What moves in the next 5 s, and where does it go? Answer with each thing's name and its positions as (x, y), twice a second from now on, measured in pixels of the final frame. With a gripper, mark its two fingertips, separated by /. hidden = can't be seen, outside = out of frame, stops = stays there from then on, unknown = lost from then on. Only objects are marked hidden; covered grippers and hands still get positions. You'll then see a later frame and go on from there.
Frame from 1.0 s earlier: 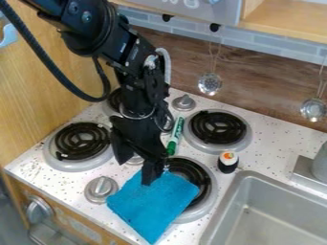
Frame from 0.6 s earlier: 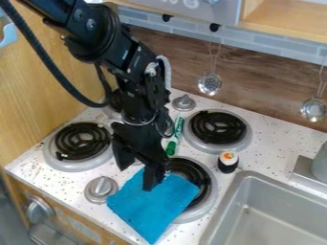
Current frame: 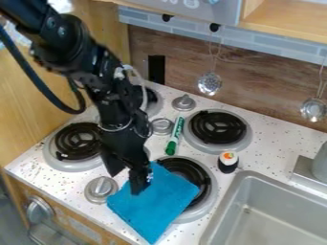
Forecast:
blue cloth: (153, 201) (153, 201) (153, 201) (151, 202) (146, 210) (177, 227) (177, 227) (153, 213) (135, 196) (147, 209) (173, 225)
black robot gripper: (113, 176)/(135, 194) (110, 182)/(132, 201) (115, 189)/(137, 208) (121, 202)/(136, 216) (124, 221)/(129, 225) (156, 240)/(160, 243) (158, 240)/(162, 242) (130, 221)/(134, 225) (112, 198)/(116, 202) (129, 218)/(133, 222) (157, 237)/(161, 240)

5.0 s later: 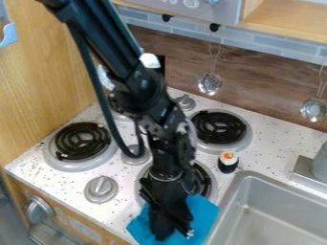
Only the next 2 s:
blue cloth: (173, 225) (195, 223) (213, 211) (221, 192) (223, 173)
black robot gripper: (157, 237)/(161, 240) (183, 232)/(187, 236) (202, 212)/(206, 216) (211, 191)/(215, 194) (211, 171)/(215, 174)

